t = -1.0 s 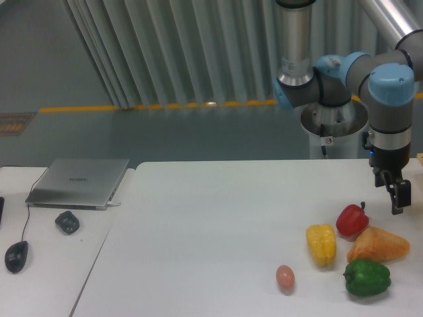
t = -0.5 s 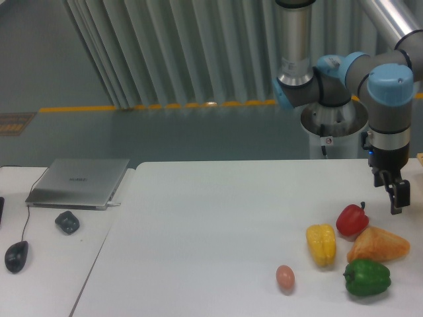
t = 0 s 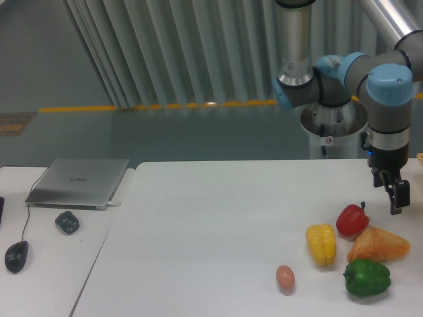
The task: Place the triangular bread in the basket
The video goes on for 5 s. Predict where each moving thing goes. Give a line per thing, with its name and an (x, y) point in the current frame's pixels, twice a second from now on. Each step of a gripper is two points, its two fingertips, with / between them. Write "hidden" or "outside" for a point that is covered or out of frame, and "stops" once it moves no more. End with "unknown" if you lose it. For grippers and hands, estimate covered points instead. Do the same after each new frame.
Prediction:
gripper: (394, 212)/(377, 187) (393, 209)/(371, 187) (345, 227)/(321, 207) (371, 237)/(344, 217) (410, 242)/(380, 221) (421, 255)/(392, 231) (421, 254)/(396, 229) (413, 251)/(404, 239) (410, 242)/(410, 242) (409, 228)/(409, 228) outside

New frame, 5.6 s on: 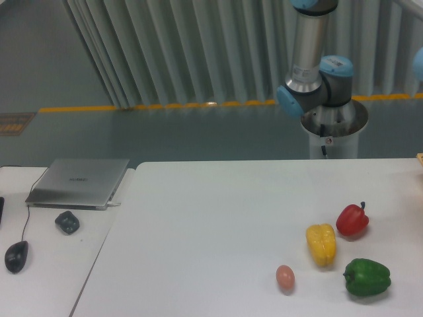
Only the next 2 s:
gripper: outside outside outside outside outside/(416, 176)

